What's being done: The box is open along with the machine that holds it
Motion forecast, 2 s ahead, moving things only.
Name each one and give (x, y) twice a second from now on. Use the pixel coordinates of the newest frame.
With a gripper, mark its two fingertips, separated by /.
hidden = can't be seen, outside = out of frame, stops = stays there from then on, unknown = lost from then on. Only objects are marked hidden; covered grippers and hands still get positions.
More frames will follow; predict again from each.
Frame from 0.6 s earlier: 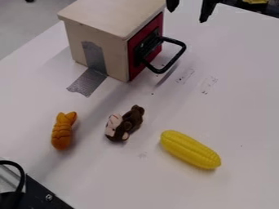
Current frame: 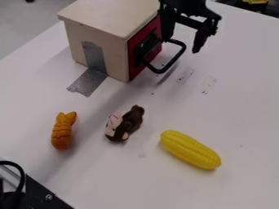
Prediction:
wooden drawer with red front and black handle: (126, 41) (126, 41) (133, 44) (151, 49) (168, 55)
black robot gripper: (166, 41)/(195, 53) (165, 59)/(188, 69) (173, 73)/(191, 81) (196, 78)/(209, 83) (218, 84)/(226, 86)

